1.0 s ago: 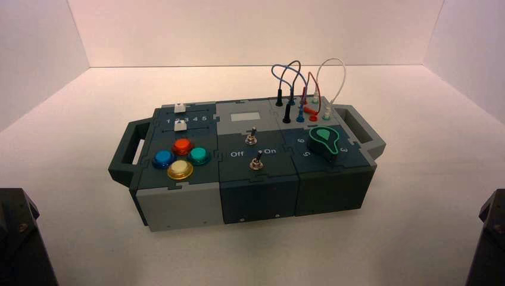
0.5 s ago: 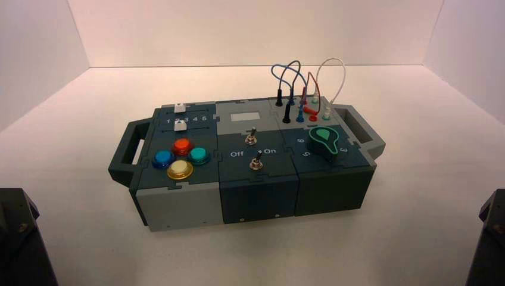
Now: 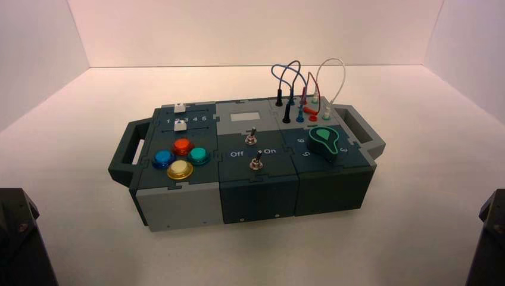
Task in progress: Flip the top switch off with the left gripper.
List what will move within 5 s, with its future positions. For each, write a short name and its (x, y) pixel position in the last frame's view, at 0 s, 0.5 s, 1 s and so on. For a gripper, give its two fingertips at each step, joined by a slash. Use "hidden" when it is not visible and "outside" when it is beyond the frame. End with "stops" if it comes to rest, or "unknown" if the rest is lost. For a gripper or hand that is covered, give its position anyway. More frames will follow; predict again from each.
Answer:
robot's left gripper: outside outside outside (167, 46)/(167, 46) (229, 80)/(229, 80) (256, 92)/(256, 92) (278, 113)/(279, 113) (273, 134)/(273, 134) (267, 128)/(268, 128) (266, 132)/(266, 132) (251, 133)/(251, 133)
robot's right gripper: outside outside (417, 8)/(418, 9) (377, 72)/(378, 72) (361, 108)/(363, 109) (350, 132)/(351, 132) (345, 132)/(345, 132) stops

